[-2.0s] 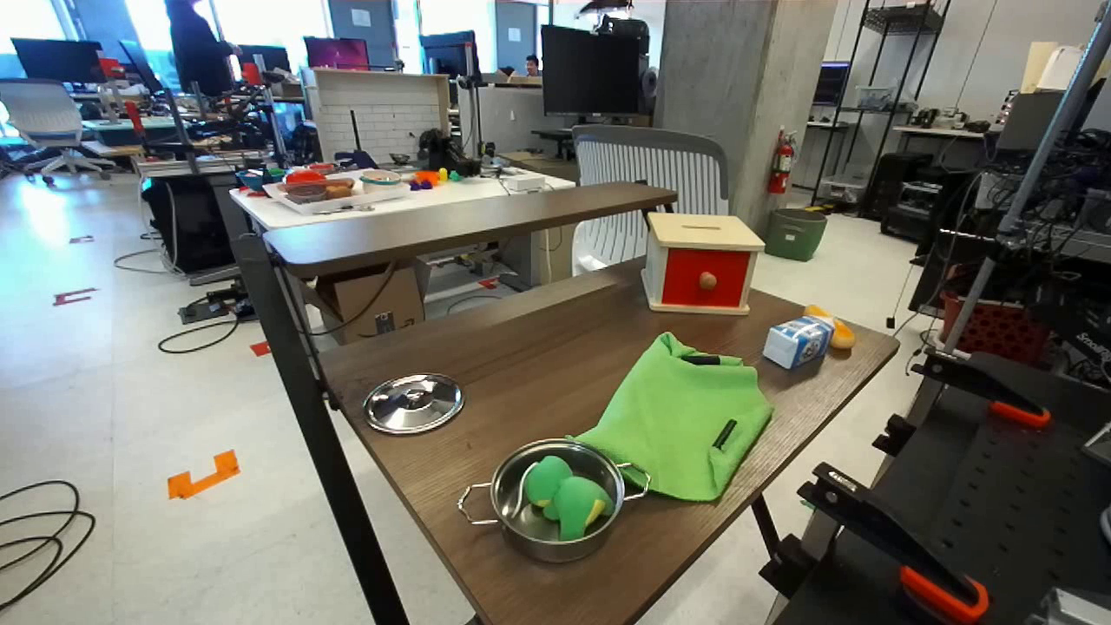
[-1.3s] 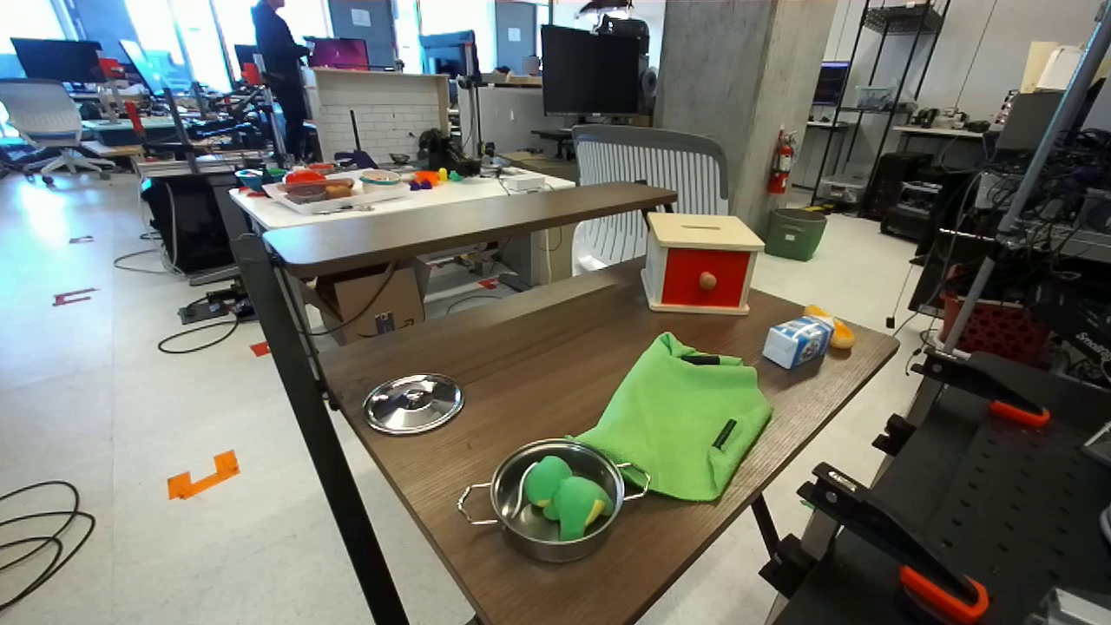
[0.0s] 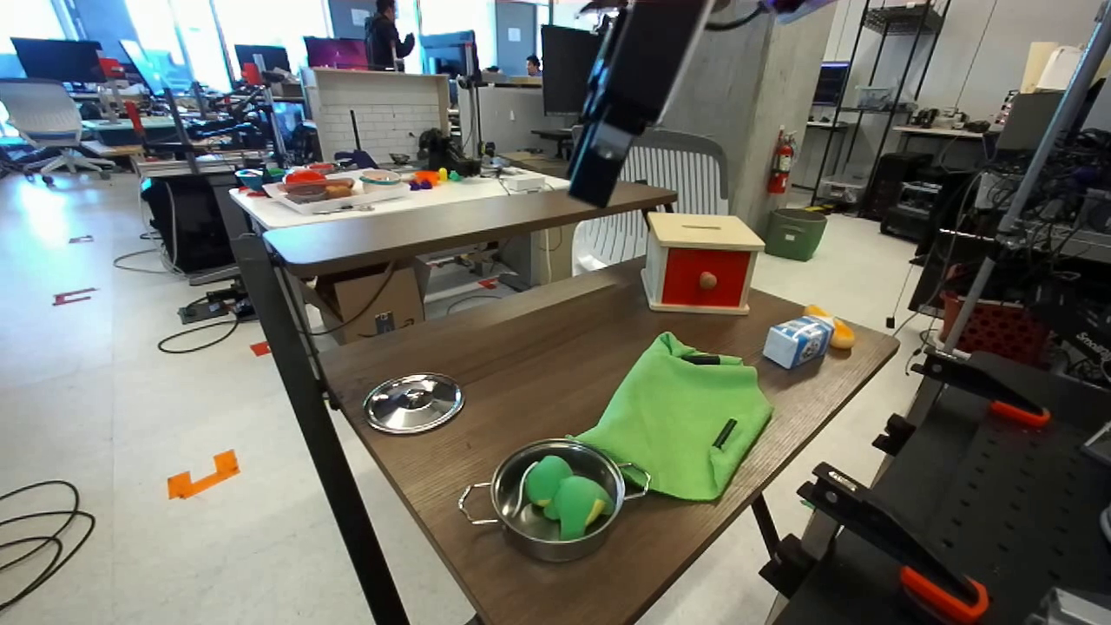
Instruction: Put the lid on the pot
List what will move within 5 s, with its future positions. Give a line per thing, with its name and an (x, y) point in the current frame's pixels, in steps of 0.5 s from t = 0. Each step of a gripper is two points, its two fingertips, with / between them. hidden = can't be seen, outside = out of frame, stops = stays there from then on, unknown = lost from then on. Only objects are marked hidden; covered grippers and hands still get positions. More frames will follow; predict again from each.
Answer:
round steel pot lid: (413, 403) (413, 403) (413, 403) (413, 403) (413, 403) (413, 403) (413, 403) (412, 402) (413, 397) (411, 367) (491, 373)
gripper: (580, 185)/(588, 204) (522, 295)/(515, 326) (509, 302)/(491, 342) (482, 310)/(451, 354) (469, 340)/(434, 386) (445, 355)/(405, 404) (443, 368)/(407, 413) (432, 390)/(417, 407) (427, 391)/(419, 401) (423, 361)/(415, 370) (457, 320)/(453, 330)

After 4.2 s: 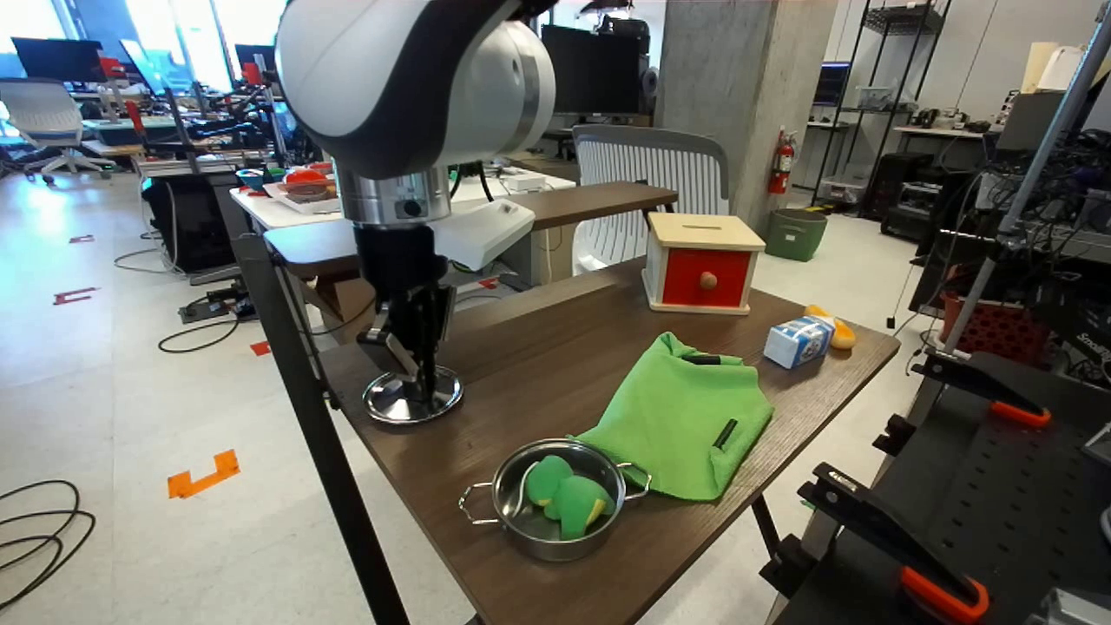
round steel pot lid: (413, 394) (430, 362) (531, 381) (630, 420) (623, 440) (608, 465) (568, 481) (541, 484) stops
gripper: (427, 386)/(418, 396) (429, 338)/(422, 347) (501, 325)/(499, 336) (644, 403)/(651, 419) (658, 438)/(664, 455) (619, 446)/(622, 464) (583, 466)/(583, 484) (555, 464)/(554, 481) (546, 473)/(545, 492) stops

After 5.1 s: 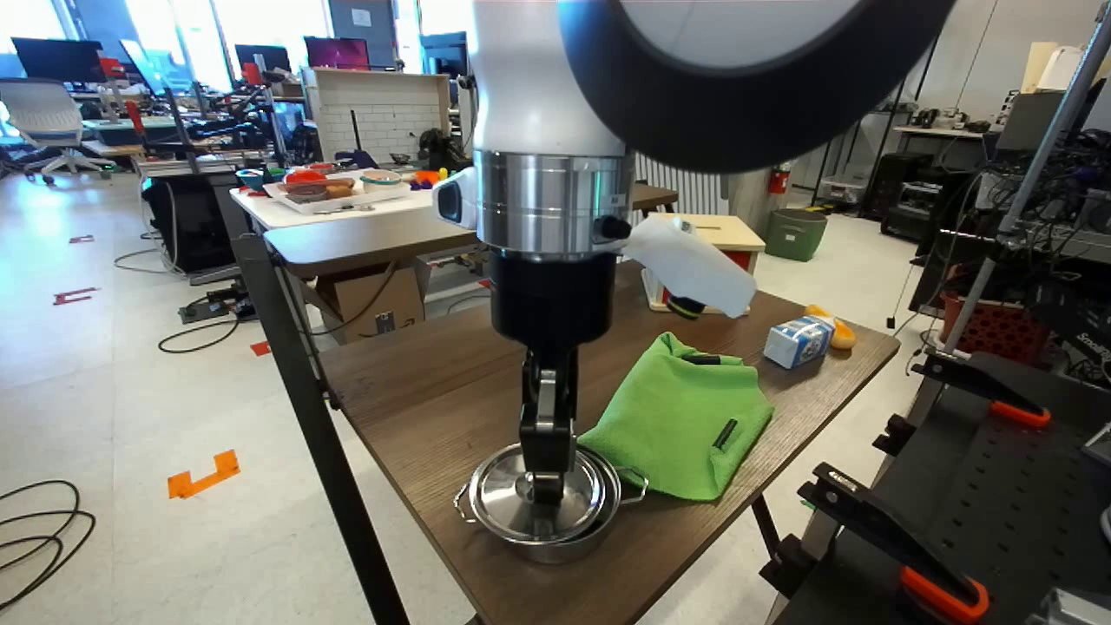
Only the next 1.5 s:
round steel pot lid: (538, 495) (546, 484) (554, 474) (561, 465)
steel pot with two handles: (552, 502) (555, 494) (558, 487) (561, 481)
gripper: (550, 476)/(549, 494) (561, 475)/(560, 492) (572, 454)/(570, 506) (563, 355)/(554, 416)

